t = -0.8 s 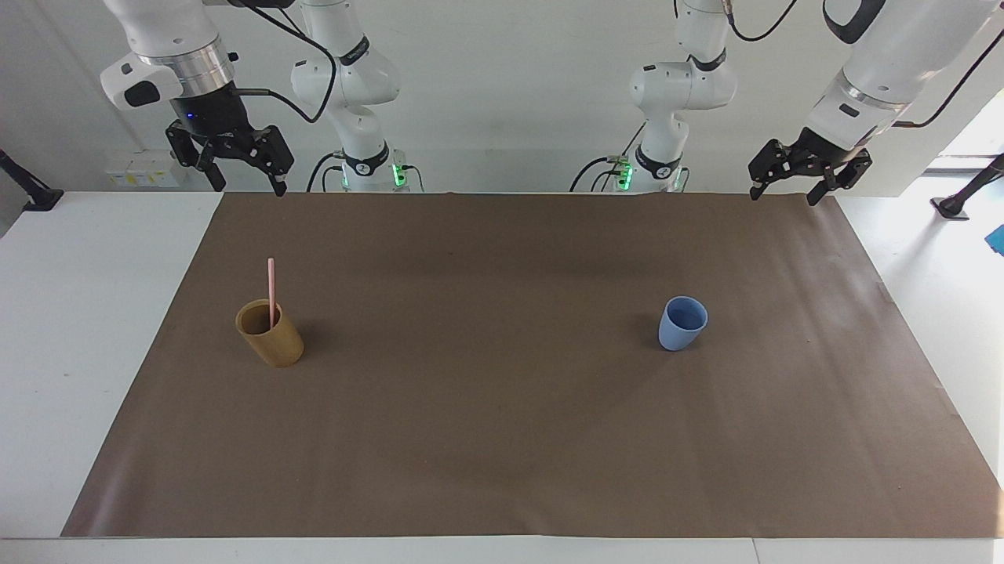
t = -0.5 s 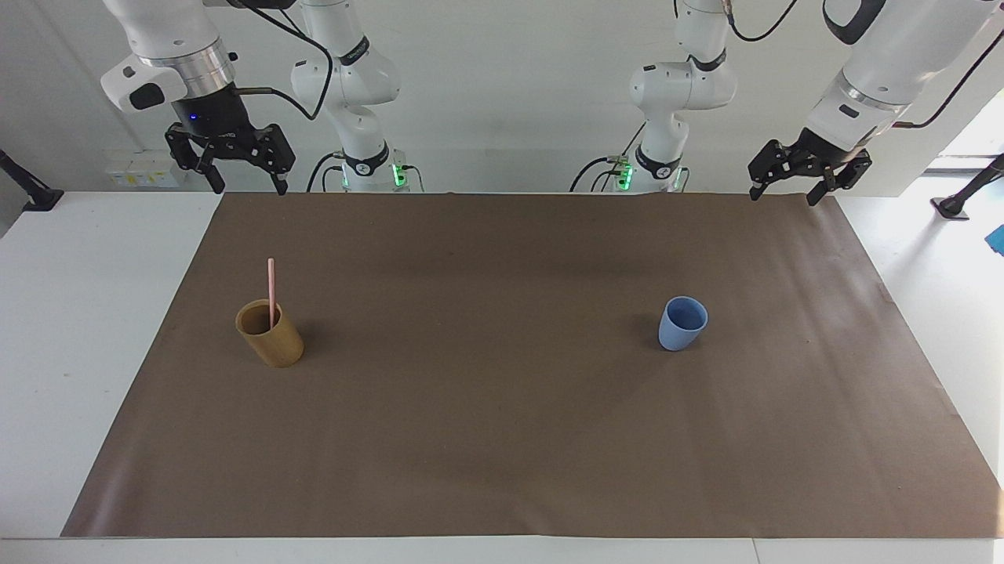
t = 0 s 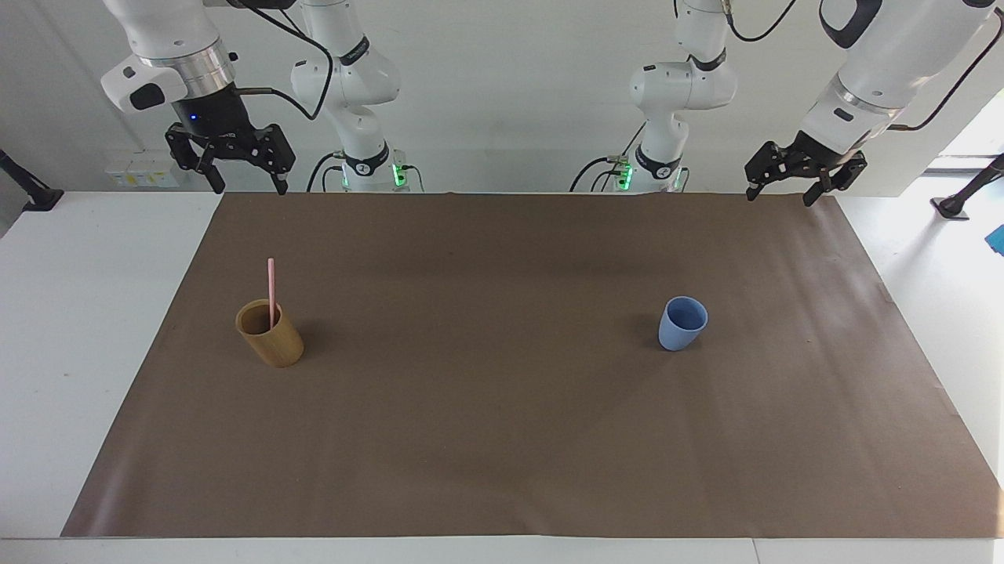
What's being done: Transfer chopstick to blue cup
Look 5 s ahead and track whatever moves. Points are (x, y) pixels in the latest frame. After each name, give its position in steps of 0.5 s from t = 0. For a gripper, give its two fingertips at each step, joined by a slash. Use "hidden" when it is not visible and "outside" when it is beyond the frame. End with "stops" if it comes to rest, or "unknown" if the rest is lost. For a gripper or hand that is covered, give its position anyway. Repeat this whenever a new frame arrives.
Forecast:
blue cup: (682, 323) (682, 323) (682, 323) (682, 323) (679, 324) (596, 297) (513, 289) (474, 298) stops
pink chopstick: (273, 307) (273, 307) (273, 307) (273, 307) (273, 307) (276, 310) (271, 303) (265, 279) (279, 265) (335, 255) (419, 238)
robot's left gripper: (750, 193)/(802, 198) (743, 217)/(794, 221) (703, 279)/(747, 277) (688, 319)/(714, 317) (694, 321)/(696, 321) (628, 291)/(631, 291) (518, 280)/(520, 280) (482, 294)/(484, 294) (479, 300)/(499, 299) (531, 284)/(578, 276) (632, 257)/(684, 252)
robot's right gripper: (222, 188)/(281, 189) (217, 187)/(275, 189) (216, 191)/(273, 193) (229, 229)/(281, 232) (248, 257)/(293, 261) (267, 267)/(280, 269) (264, 265)/(268, 265) (245, 224)/(250, 224) (257, 210)/(262, 210) (305, 205)/(310, 205) (414, 181)/(418, 182)

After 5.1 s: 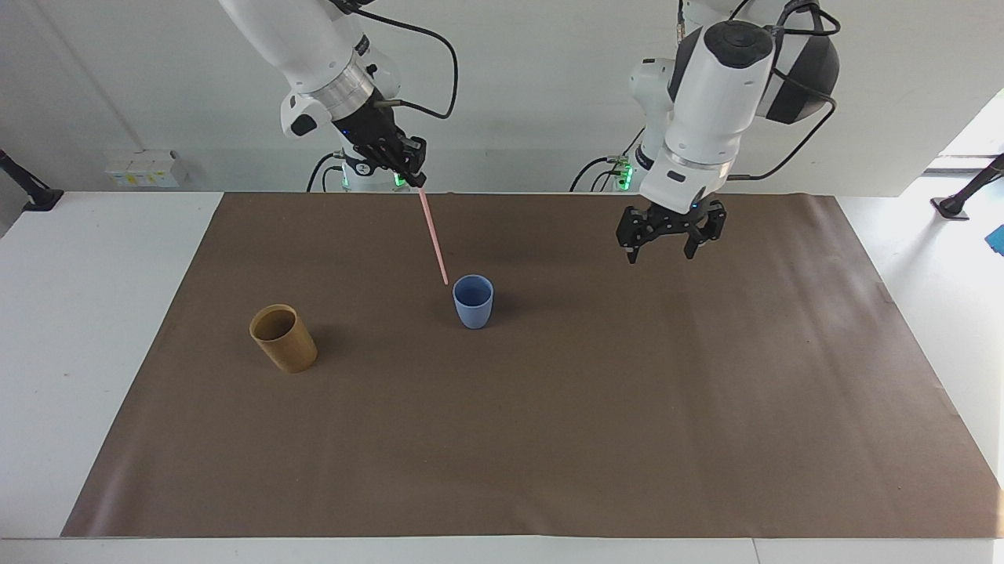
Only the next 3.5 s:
pink chopstick: (433, 233) (457, 233) (460, 282) (463, 281) (474, 275) stops
robot's left gripper: (659, 252)/(712, 249) (746, 238)/(801, 240) (747, 220)/(802, 223) (755, 183)/(809, 187) stops
robot's right gripper: (429, 176)/(434, 176) (446, 190)/(450, 190) (452, 239)/(458, 240) (441, 233)/(477, 243) (359, 240)/(405, 249) (267, 209)/(320, 216) (227, 176)/(282, 186) (237, 183)/(295, 191)

